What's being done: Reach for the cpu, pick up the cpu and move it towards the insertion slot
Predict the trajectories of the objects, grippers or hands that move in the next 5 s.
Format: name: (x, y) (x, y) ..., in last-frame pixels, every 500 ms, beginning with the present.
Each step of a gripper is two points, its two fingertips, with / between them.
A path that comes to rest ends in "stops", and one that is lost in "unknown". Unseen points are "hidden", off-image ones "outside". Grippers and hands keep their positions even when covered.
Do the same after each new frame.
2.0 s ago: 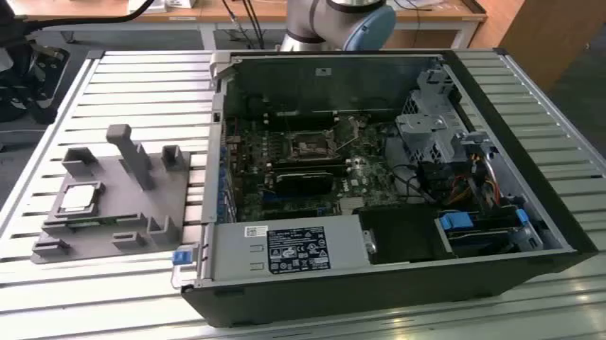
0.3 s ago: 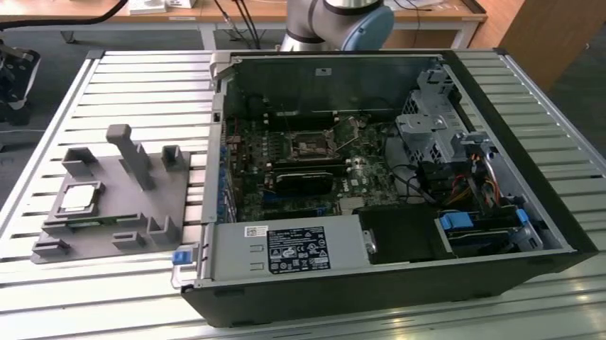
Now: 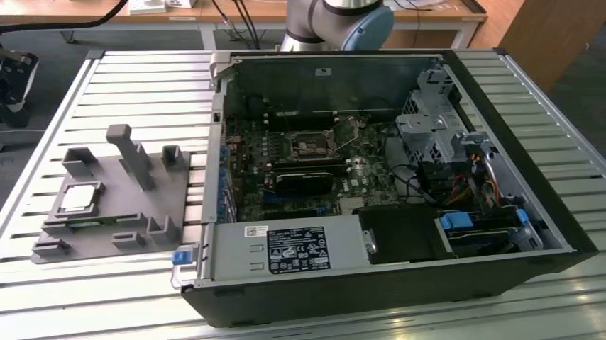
gripper: (23, 123)/(23, 123) (32, 127)/(18, 127) (43, 130)/(12, 132) (53, 132)/(6, 135) (60, 135)/(2, 138) (62, 141)/(5, 144) (64, 146)/(8, 149) (67, 150)/(12, 153) (70, 155)/(16, 158) (73, 159)/(20, 163) (76, 164)/(23, 167)

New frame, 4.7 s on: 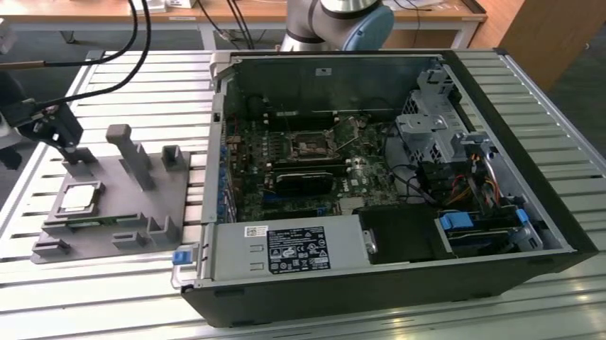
gripper: (74, 161)/(21, 165) (77, 166)/(25, 169) (80, 170)/(28, 173) (83, 173)/(32, 177) (85, 176)/(35, 180) (88, 180)/(38, 183) (91, 184)/(42, 187) (93, 187)/(45, 190) (95, 189)/(48, 193) (96, 190)/(49, 194) (98, 193)/(51, 197)

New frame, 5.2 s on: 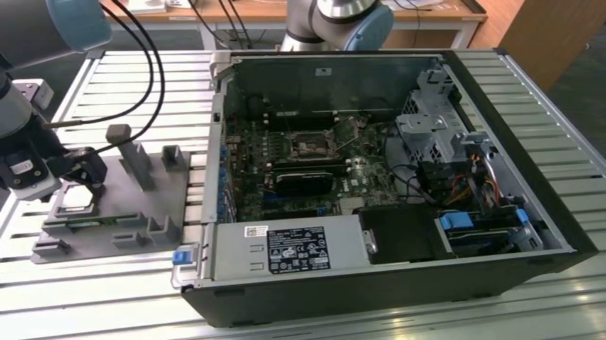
gripper: (98, 194)/(52, 197) (100, 194)/(54, 198) (100, 196)/(55, 199) (99, 197)/(58, 200) (97, 197)/(62, 201) (97, 197)/(62, 201) (95, 198)/(65, 201) (95, 198)/(66, 201) (94, 198)/(66, 200) stops

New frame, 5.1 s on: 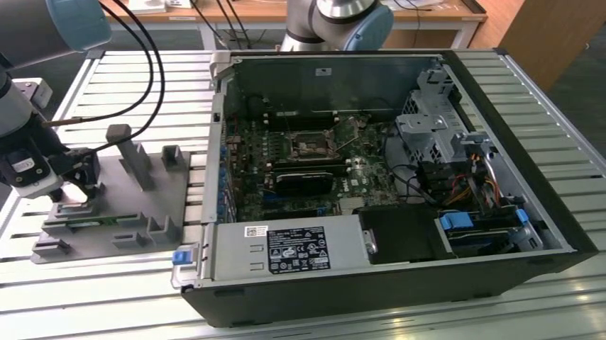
silver square CPU: (75, 193) (75, 193) (73, 191) (71, 189) (69, 187) (66, 184) (63, 181) (61, 179) (58, 177) (55, 174) (52, 171)
gripper: (92, 195)/(63, 197) (92, 194)/(63, 197) (90, 193)/(61, 196) (89, 191)/(59, 194) (87, 189)/(57, 191) (84, 186)/(54, 188) (82, 183)/(51, 186) (80, 181)/(49, 184) (78, 179)/(47, 182) (76, 176)/(44, 179) (73, 173)/(41, 176)

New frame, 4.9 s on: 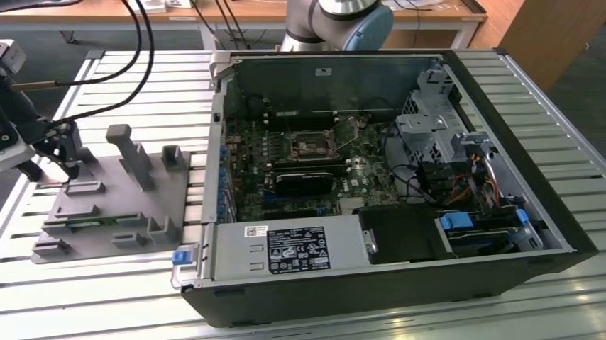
silver square CPU: (53, 172) (50, 169) (47, 165) (44, 162) (41, 160) (39, 158) (36, 155) (33, 151) (29, 148) (25, 144) (21, 140)
gripper: (73, 174)/(41, 176) (70, 170)/(38, 173) (68, 167)/(35, 170) (66, 165)/(33, 168) (64, 163)/(30, 165) (61, 160)/(27, 162) (59, 157)/(24, 160) (55, 153)/(20, 156) (52, 149)/(16, 152) (49, 146)/(13, 148) (45, 141)/(9, 144)

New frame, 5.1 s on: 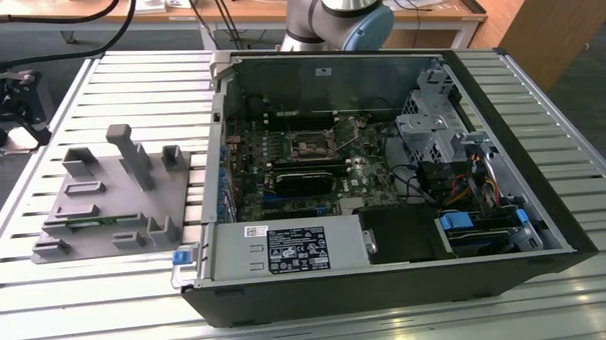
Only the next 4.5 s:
silver square CPU: (20, 139) (17, 136) (14, 133) (11, 130) (9, 128) (6, 124) (3, 119) (1, 116) (0, 112) (0, 109)
gripper: (45, 141)/(8, 143) (41, 137)/(4, 139) (38, 133)/(0, 136) (36, 131)/outside (34, 128)/outside (32, 126)/outside (28, 122)/outside (25, 118)/outside (21, 114)/outside (17, 109)/outside

